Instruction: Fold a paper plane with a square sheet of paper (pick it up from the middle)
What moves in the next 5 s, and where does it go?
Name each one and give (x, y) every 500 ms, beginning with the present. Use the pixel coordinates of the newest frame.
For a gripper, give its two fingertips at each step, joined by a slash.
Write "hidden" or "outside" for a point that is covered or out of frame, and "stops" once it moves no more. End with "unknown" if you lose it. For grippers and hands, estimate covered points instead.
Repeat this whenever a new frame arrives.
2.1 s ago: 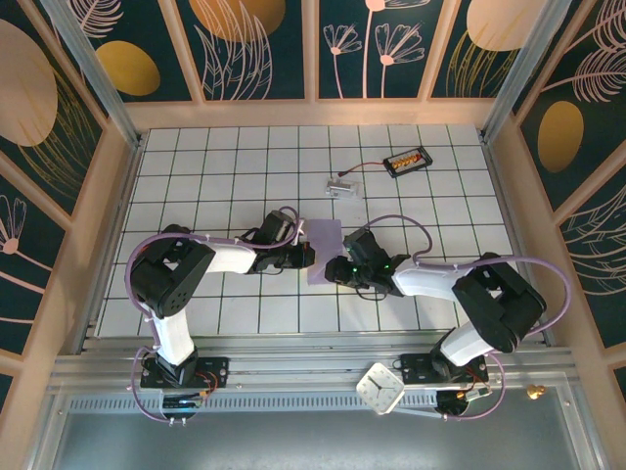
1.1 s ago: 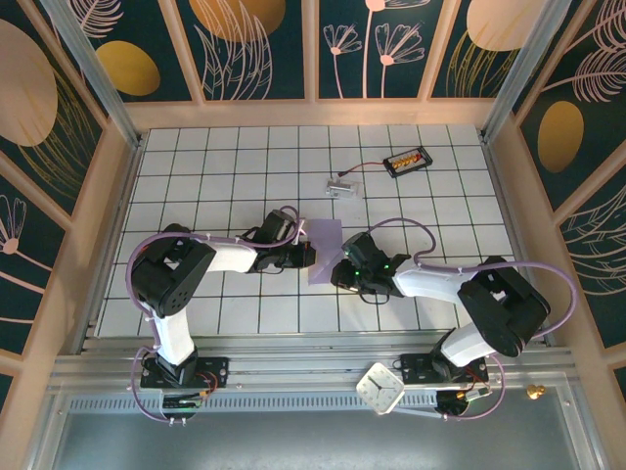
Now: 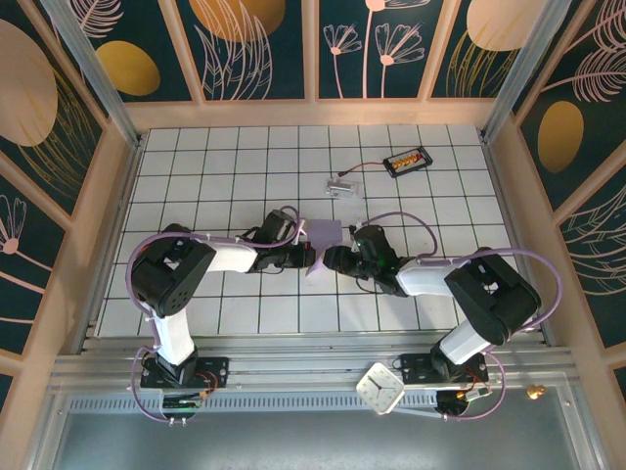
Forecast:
purple folded paper: (322, 243) (323, 246) (324, 249) (324, 249) (326, 246) hidden (316, 258) stops
robot's left gripper: (314, 259)/(315, 259) (314, 259)/(315, 259) (314, 259)/(314, 259) (314, 259)/(314, 259) (314, 256)/(324, 256) (280, 208)/(296, 204) (259, 225)/(277, 218) (282, 240)/(289, 236) (302, 237)/(306, 236) (302, 244)/(305, 244) (303, 246)/(305, 246)
robot's right gripper: (325, 258)/(336, 261) (328, 264)/(338, 267) (333, 262)/(340, 265) (336, 269)/(339, 270) (345, 268)/(345, 268) (366, 223)/(367, 223) (323, 276)/(323, 276) (308, 286)/(309, 286) (306, 286)/(306, 285) (305, 283)/(306, 283) (305, 275)/(305, 275)

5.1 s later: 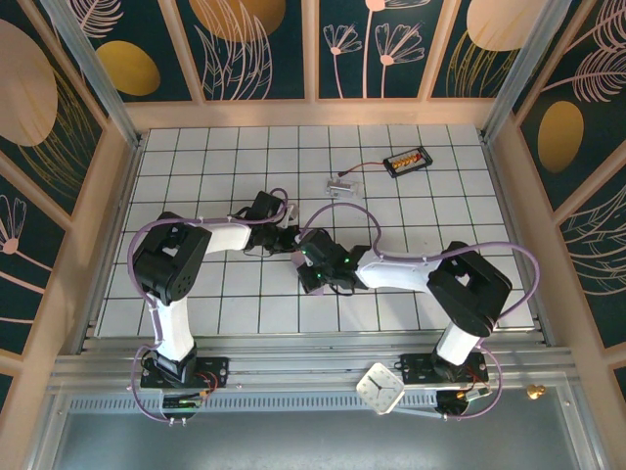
robot's right gripper: (305, 274)/(305, 274) (305, 274)/(306, 274) (306, 276)/(308, 275) (305, 276)/(308, 275) (306, 275)/(310, 274) (308, 272)/(309, 271) (310, 267)/(311, 266) (314, 268)/(314, 268) stops

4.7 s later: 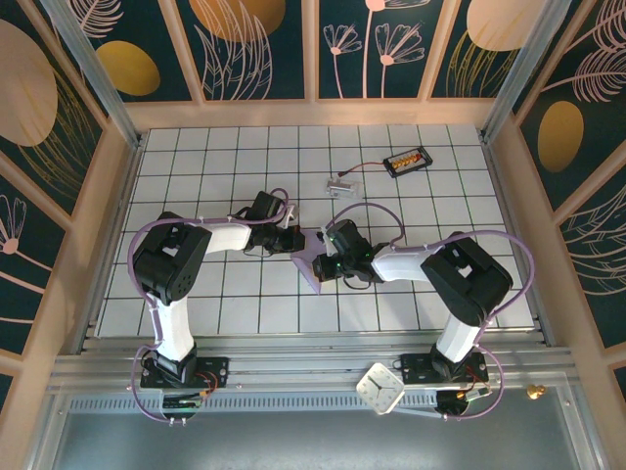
robot's left gripper: (304, 246)/(304, 246) (304, 246)/(304, 246) (304, 246)/(304, 246) (304, 246)/(304, 246) (304, 246)/(304, 246) (304, 246)/(304, 246) (303, 246)/(304, 246) (302, 242)/(307, 241) (297, 234)/(297, 233) (311, 278)/(311, 278) (320, 282)/(321, 282)

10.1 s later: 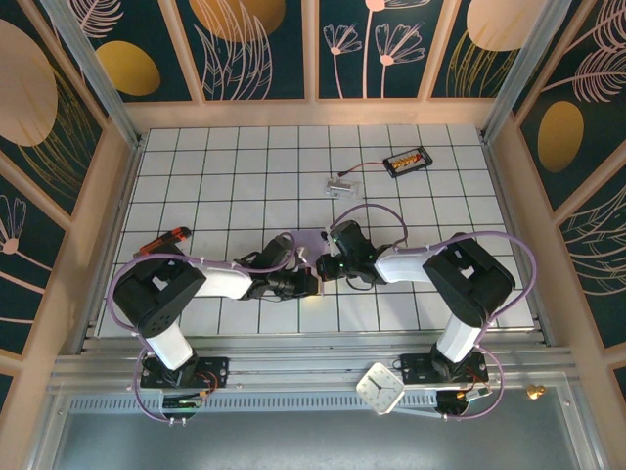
robot's left gripper: (318, 290)/(319, 290) (322, 295)/(322, 295) (309, 270)/(309, 270) (308, 264)/(308, 264) (302, 268)/(302, 268) (301, 270)/(301, 270) (301, 270)/(301, 270) (301, 270)/(301, 270) (301, 270)/(301, 270) (300, 263)/(302, 263) (311, 277)/(311, 277)
robot's right gripper: (320, 268)/(320, 268) (320, 268)/(320, 268) (320, 268)/(320, 268) (320, 268)/(320, 268) (320, 268)/(320, 268) (319, 268)/(320, 268) (324, 263)/(329, 261) (313, 288)/(314, 287) stops

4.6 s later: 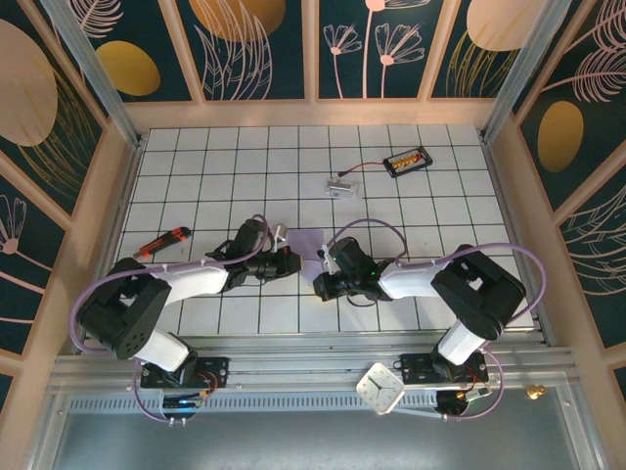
purple folded paper: (310, 257) (310, 257) (310, 257) (310, 257) (310, 257) (310, 257) (310, 257) (311, 257) (311, 257) (313, 257) (322, 267)
robot's left gripper: (302, 265)/(302, 265) (311, 278)/(311, 278) (312, 278)/(312, 277) (308, 274)/(309, 274) (301, 267)/(301, 266) (288, 253)/(288, 253) (293, 255)/(293, 255) (301, 263)/(302, 263) stops

